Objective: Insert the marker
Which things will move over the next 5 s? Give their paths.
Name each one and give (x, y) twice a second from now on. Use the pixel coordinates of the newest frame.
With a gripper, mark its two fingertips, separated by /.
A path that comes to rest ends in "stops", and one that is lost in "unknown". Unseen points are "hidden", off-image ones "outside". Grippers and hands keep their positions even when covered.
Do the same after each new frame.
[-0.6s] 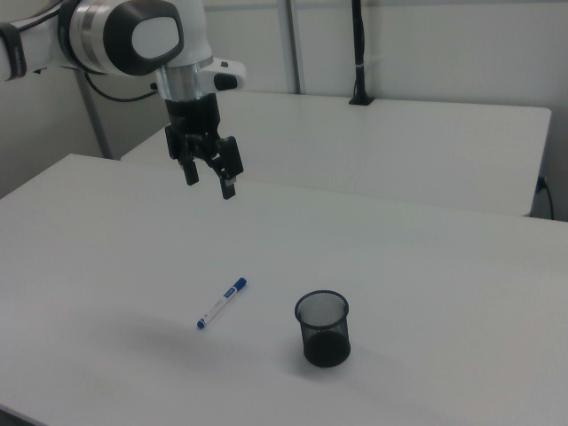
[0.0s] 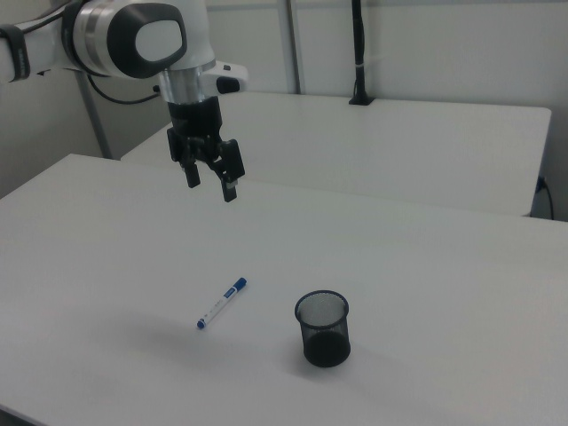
blue and white marker: (222, 304) (222, 304) (222, 304) (222, 304) (221, 303) (221, 293) (245, 247) (278, 218) (328, 219) (350, 218) (345, 217)
gripper: (231, 199)/(198, 187) (245, 222)/(213, 210) (252, 259)/(223, 248) (243, 283)/(218, 274) (239, 292)/(223, 286) (235, 289)/(229, 287) (245, 261)/(239, 259) (303, 195)/(297, 192) (368, 190)/(362, 186) (374, 201)/(368, 197) (370, 194)/(364, 190)

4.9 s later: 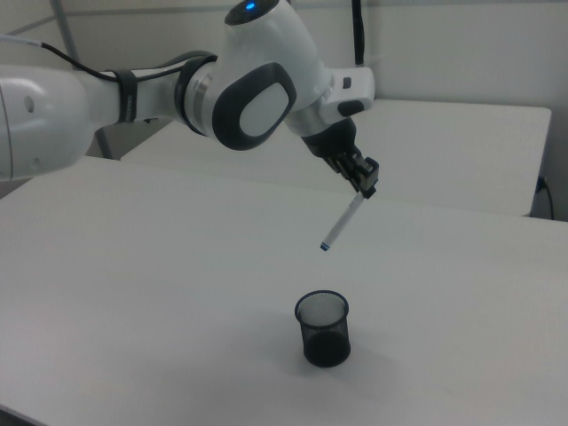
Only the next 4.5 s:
blue and white marker: (347, 215) (329, 234) (313, 253) (324, 264) (335, 275) (335, 292) (330, 311) (328, 320) stops
gripper: (371, 194)/(365, 190) (350, 200)/(343, 197) (333, 230)/(326, 226) (339, 242)/(333, 238) (350, 254)/(344, 250) (360, 260)/(346, 250) (331, 254)/(300, 232) (235, 187)/(206, 172) (196, 178)/(162, 169) (206, 183)/(171, 173)

